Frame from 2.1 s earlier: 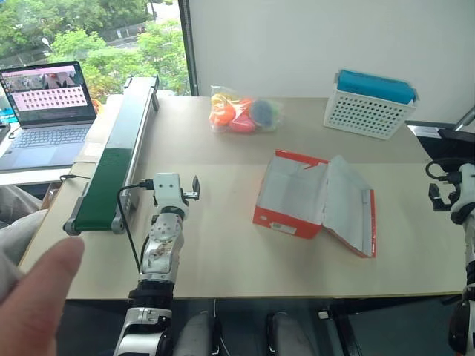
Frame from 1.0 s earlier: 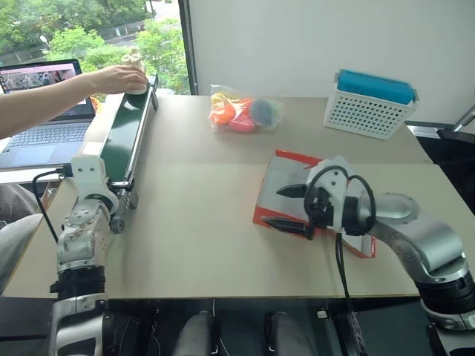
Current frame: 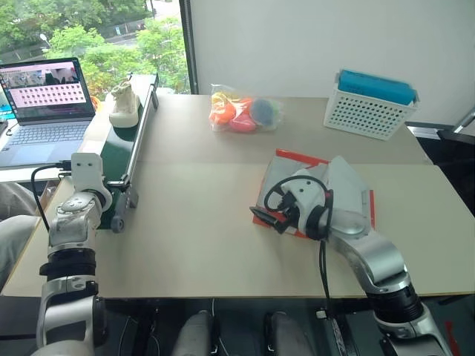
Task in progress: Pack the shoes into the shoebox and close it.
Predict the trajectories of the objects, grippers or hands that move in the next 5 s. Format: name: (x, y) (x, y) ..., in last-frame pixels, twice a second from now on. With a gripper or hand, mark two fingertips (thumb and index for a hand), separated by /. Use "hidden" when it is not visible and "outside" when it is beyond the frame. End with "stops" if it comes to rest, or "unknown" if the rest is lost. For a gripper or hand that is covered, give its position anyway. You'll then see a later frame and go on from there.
cream sneaker: (125, 106) (116, 129) (107, 154) (103, 166) (103, 166) (122, 142) (198, 144) (226, 145) (230, 145) (226, 143) (250, 143)
left gripper: (80, 160)/(113, 165) (73, 141)/(105, 145) (79, 141)/(116, 150) (89, 156)/(109, 159) (90, 156)/(103, 159) (110, 136)/(122, 136) (188, 141)/(198, 141) (217, 143)/(226, 144) (221, 144)/(230, 145) (219, 141)/(228, 142) (226, 146)/(236, 150)
right gripper: (249, 208)/(273, 188) (249, 208)/(272, 190) (249, 208)/(271, 190) (250, 207)/(272, 190) (250, 206)/(272, 190) (252, 200)/(275, 186) (226, 158)/(250, 152) (230, 133)/(256, 133) (226, 123)/(251, 125) (230, 128)/(251, 117) (256, 128)/(273, 115)

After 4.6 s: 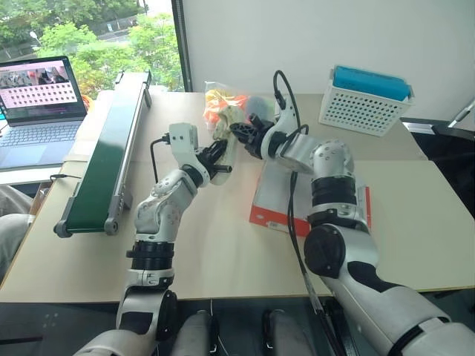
cream sneaker: (226, 142) (256, 144) (287, 145) (303, 171) (303, 185) (302, 198) (295, 197) (296, 198) hidden hidden hidden
cream sneaker: hidden hidden hidden hidden hidden hidden (1, 102) (108, 82) (130, 89) (125, 106) (117, 129)
left gripper: (218, 140)/(227, 140) (228, 148)/(238, 152) (237, 156)/(249, 164) (246, 174)/(256, 189) (250, 176)/(259, 192) (254, 179)/(262, 195) (190, 152)/(209, 158) (117, 145)/(149, 148) (97, 149)/(131, 152) (90, 152)/(124, 156) (89, 153)/(122, 158)
right gripper: (230, 128)/(250, 116) (262, 128)/(278, 114) (294, 128)/(307, 112) (306, 149)/(317, 135) (303, 159)/(313, 149) (299, 169)/(309, 162) (269, 152)/(290, 137) (237, 199)/(254, 173) (229, 210)/(246, 182) stops
hand on the right: outside outside outside outside outside outside (3, 110)/(11, 114) (103, 74)/(115, 76) outside outside outside

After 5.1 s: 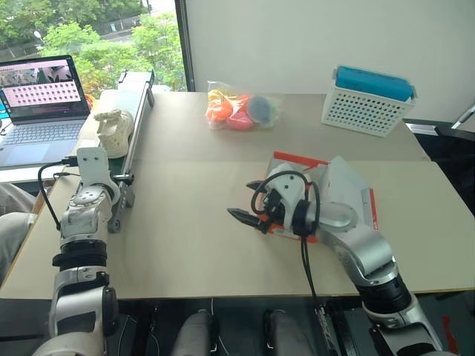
cream sneaker: hidden hidden hidden (293, 198) (294, 198) (295, 199) (297, 199) (299, 200) (308, 203) (317, 204) (317, 203)
cream sneaker: (115, 133) (109, 153) (137, 131) (224, 148) (251, 148) (260, 157) (270, 170) (281, 183) (284, 196) (292, 201) (293, 201)
red shoebox with hinged lid: (312, 203) (312, 203) (313, 203) (310, 202) (310, 202) (310, 202) (310, 202) (310, 202) (316, 200) (323, 198) (322, 198)
left gripper: (89, 154)/(122, 158) (90, 155)/(119, 160) (127, 144)/(151, 142) (210, 162)/(232, 167) (236, 163)/(257, 170) (240, 171)/(260, 183) (244, 181)/(262, 201) (248, 191)/(264, 218) (248, 194)/(266, 220) stops
right gripper: (227, 209)/(246, 185) (227, 207)/(247, 183) (229, 195)/(251, 174) (248, 145)/(266, 147) (259, 136)/(270, 141) (268, 147)/(278, 145) (278, 160)/(288, 151) (288, 173)/(298, 156) (285, 188)/(288, 175) (288, 192)/(293, 182) (290, 190)/(295, 182)

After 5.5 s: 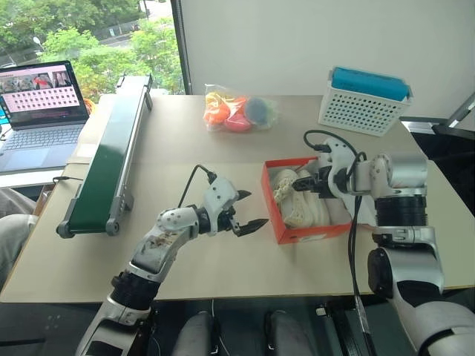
cream sneaker: (315, 201) (313, 201) (310, 201) (313, 201) (318, 201) (317, 200) (318, 200) (317, 200) (313, 196) (311, 194) (306, 193)
red shoebox with hinged lid: (320, 197) (318, 197) (315, 197) (318, 198) (324, 198) (324, 198) (324, 198) (324, 198) (320, 193) (319, 192) (313, 190)
white VR controller: hidden hidden hidden hidden hidden hidden hidden hidden (39, 278) (73, 257) (69, 226)
left gripper: (252, 193)/(269, 220) (251, 193)/(268, 220) (251, 193)/(268, 220) (250, 194)/(268, 221) (252, 196)/(269, 223) (260, 198)/(273, 228) (265, 199)/(276, 231) (262, 196)/(275, 227) (262, 189)/(274, 221) (261, 185)/(273, 216) (260, 183)/(273, 214)
right gripper: (292, 185)/(297, 181) (288, 187)/(294, 182) (284, 188)/(290, 184) (289, 188)/(294, 184) (317, 193)/(321, 189) (350, 232)/(355, 229) (360, 264)/(361, 259) (356, 228)/(359, 225) (362, 233)/(365, 228) (374, 228)/(377, 223) (372, 217)/(375, 213)
hand on the left: outside outside outside outside outside outside outside outside (102, 326)/(4, 297) (165, 285)/(44, 262) (180, 241)/(39, 229)

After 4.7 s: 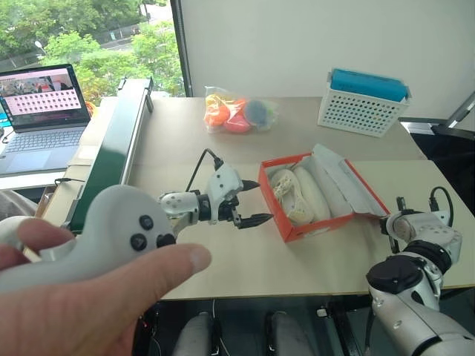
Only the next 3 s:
red shoebox with hinged lid: (318, 192) (309, 189) (327, 167) (300, 188) (298, 191) stops
white VR controller: (96, 243) (50, 215) hidden hidden hidden hidden hidden
left gripper: (260, 184)/(273, 215) (259, 183)/(272, 214) (260, 184)/(273, 215) (260, 182)/(274, 212) (255, 179)/(270, 208) (241, 176)/(258, 201) (226, 168)/(248, 191)
right gripper: (380, 223)/(383, 219) (367, 214)/(369, 208) (379, 178)/(386, 169) (318, 141)/(324, 137) (283, 185)/(287, 180) (278, 186)/(282, 182) (279, 186)/(284, 182)
hand on the left: (208, 257)/(70, 239) (161, 231)/(19, 222) outside outside outside outside outside

